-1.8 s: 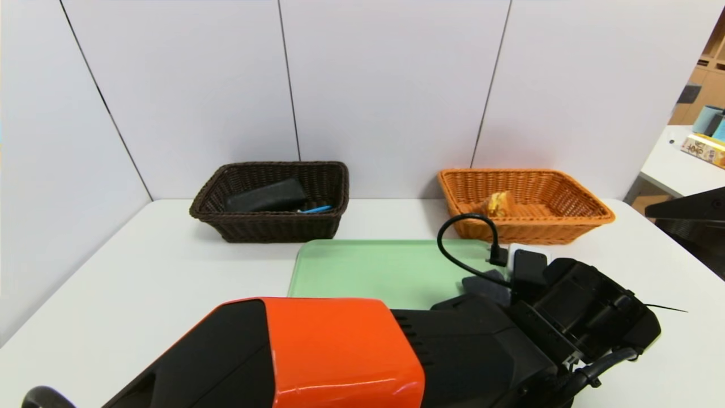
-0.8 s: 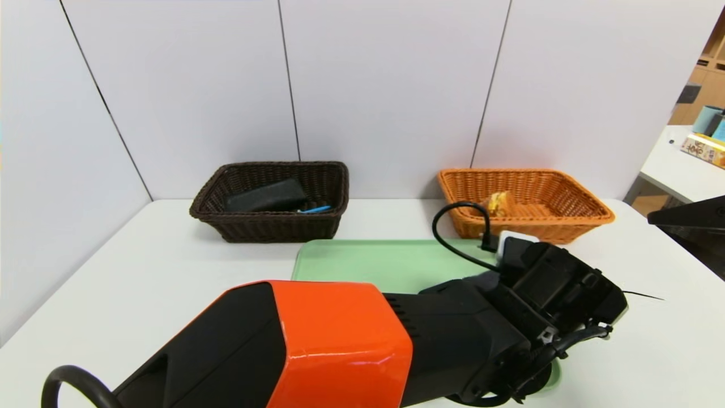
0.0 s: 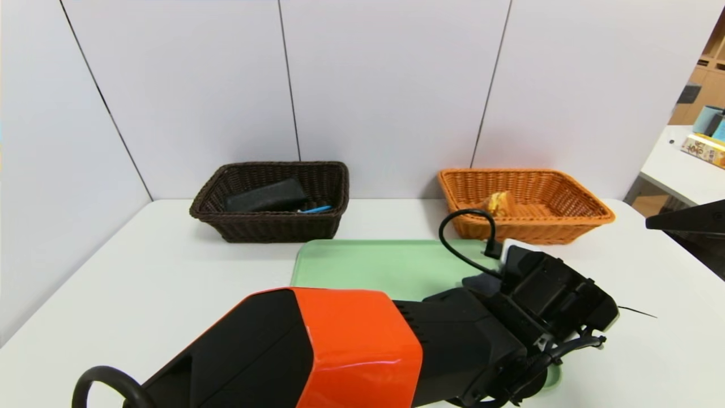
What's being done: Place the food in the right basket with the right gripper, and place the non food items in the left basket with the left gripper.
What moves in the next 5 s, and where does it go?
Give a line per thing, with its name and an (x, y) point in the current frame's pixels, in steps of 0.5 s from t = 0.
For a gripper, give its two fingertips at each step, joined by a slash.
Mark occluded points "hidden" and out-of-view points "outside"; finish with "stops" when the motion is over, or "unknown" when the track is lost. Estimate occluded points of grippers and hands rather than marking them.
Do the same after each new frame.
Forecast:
dark gray computer mouse: (486, 290) (486, 290) (489, 289) (488, 275) hidden hidden (310, 158) (308, 173) (306, 191) (304, 205) (304, 205)
robot's left gripper: (466, 291)/(528, 315) (461, 291)/(521, 315) (475, 297)/(504, 309) (479, 287)/(491, 292) (428, 240)/(439, 244) (369, 195)/(379, 198) (309, 171)/(318, 173) (295, 181)/(305, 183) (287, 178)/(320, 184) (278, 160)/(321, 167) (252, 147)/(306, 155)
robot's right gripper: (652, 227)/(709, 233) (652, 226)/(709, 233) (652, 226)/(709, 233) (652, 225)/(709, 233) (649, 226)/(705, 234) (635, 225)/(689, 232) (624, 228)/(677, 234) (617, 228)/(669, 234) (616, 228)/(668, 235) (617, 229)/(669, 235) (619, 224)/(669, 229)

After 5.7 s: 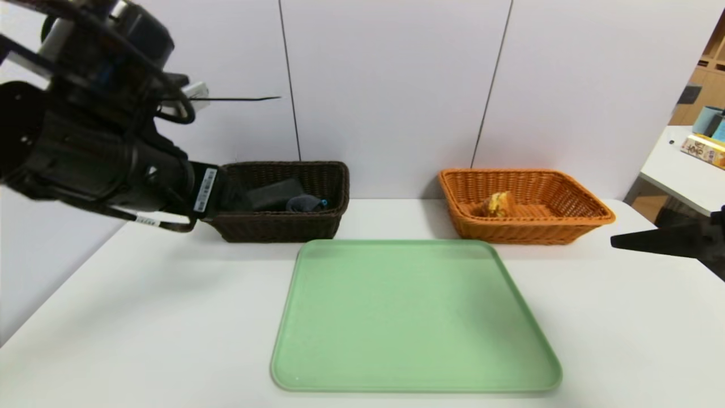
robot's left gripper: (180, 190)/(248, 202) (65, 259)/(154, 268) outside/(59, 324) outside/(36, 355) (0, 358)/(66, 405) outside outside outside outside outside outside
robot's right gripper: (618, 243)/(665, 241) (686, 298)/outside outside outside outside outside outside outside outside outside outside

